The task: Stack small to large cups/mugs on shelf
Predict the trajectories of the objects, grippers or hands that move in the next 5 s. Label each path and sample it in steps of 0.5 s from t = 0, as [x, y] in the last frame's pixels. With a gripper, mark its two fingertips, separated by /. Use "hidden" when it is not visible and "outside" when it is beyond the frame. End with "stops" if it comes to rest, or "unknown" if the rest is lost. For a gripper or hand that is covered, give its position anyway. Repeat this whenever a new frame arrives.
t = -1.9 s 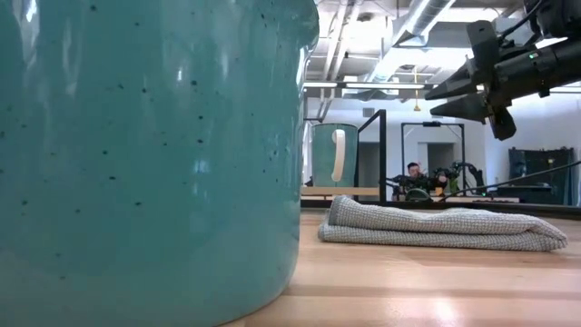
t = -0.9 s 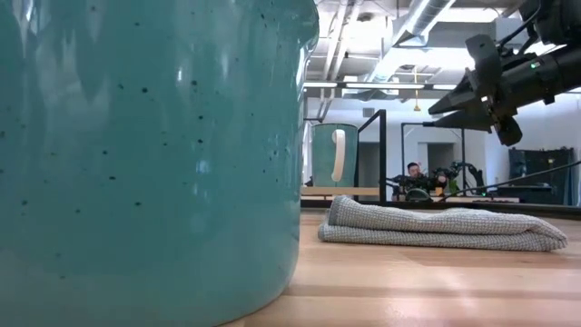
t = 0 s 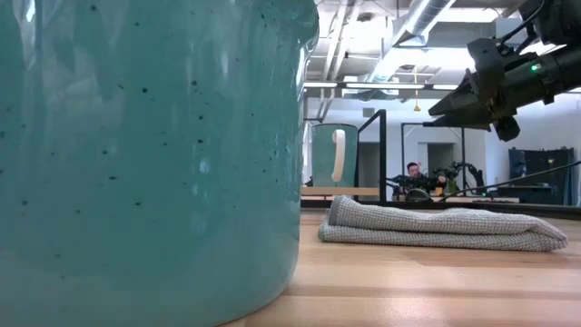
robot's left gripper: outside outside outside outside/[22, 151] outside/[22, 151] outside outside outside outside outside/[4, 171] outside/[5, 170]

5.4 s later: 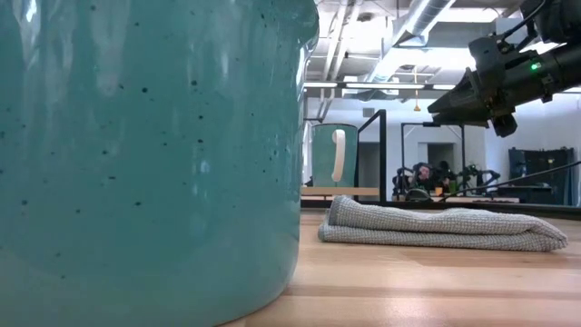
robot's left gripper: outside [6, 165]/[15, 166] [78, 125]/[85, 125] [163, 94]/[168, 93] [214, 87]/[218, 85] [245, 107]/[249, 106] [254, 109]/[258, 109] [249, 113]/[253, 113] [251, 114]/[255, 113] [265, 124]/[270, 124] [258, 142]/[263, 142]

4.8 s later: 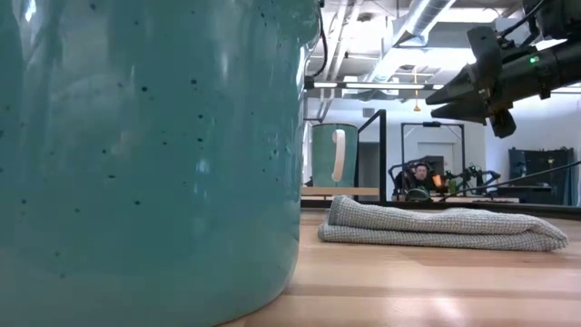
robot's left gripper: [263, 134]/[268, 134] [262, 155]/[266, 155] [264, 158]/[271, 158] [261, 159]/[275, 158] [262, 159]/[277, 159] [267, 159]/[279, 158] [269, 160]/[280, 159] [265, 159]/[277, 159] [246, 151]/[277, 151] [246, 75]/[286, 61] outside

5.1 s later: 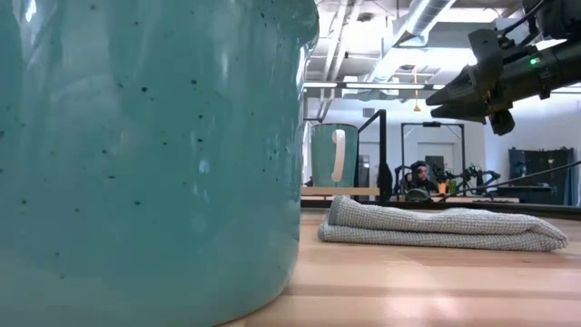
teal speckled mug: [141, 150] [141, 150] [141, 150] [141, 150] [148, 152] [197, 148] [228, 153] [234, 156] [228, 160] [224, 163] [236, 166]
robot's left gripper: outside outside outside outside outside/[21, 25] [63, 144]/[106, 125] [142, 150]/[162, 135] [152, 153]/[166, 142] [163, 151]/[173, 144] [163, 153]/[175, 149] [186, 155]/[201, 152]

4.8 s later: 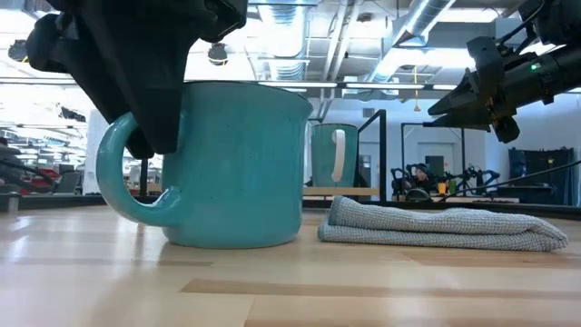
teal speckled mug: [221, 165] [252, 161] [264, 133] [233, 105] [221, 113] [216, 141] [212, 158] stops
robot's left gripper: [172, 154]/[185, 151] [220, 159]/[236, 157] [248, 129]/[262, 127] [211, 92]/[221, 91] [205, 105]/[214, 105] [200, 130]/[209, 131] [198, 152]/[207, 153] stops

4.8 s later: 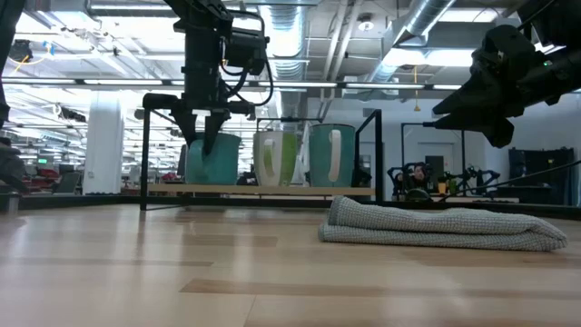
robot's left gripper: [196, 155]/[208, 156] [195, 154]/[207, 155] [196, 154]/[208, 155] [203, 152]/[214, 154] [201, 153]/[212, 154] [200, 153]/[212, 154] [198, 153]/[210, 154] [200, 153]/[212, 154] [199, 153]/[213, 154] [193, 153]/[220, 155] [169, 141]/[207, 141]

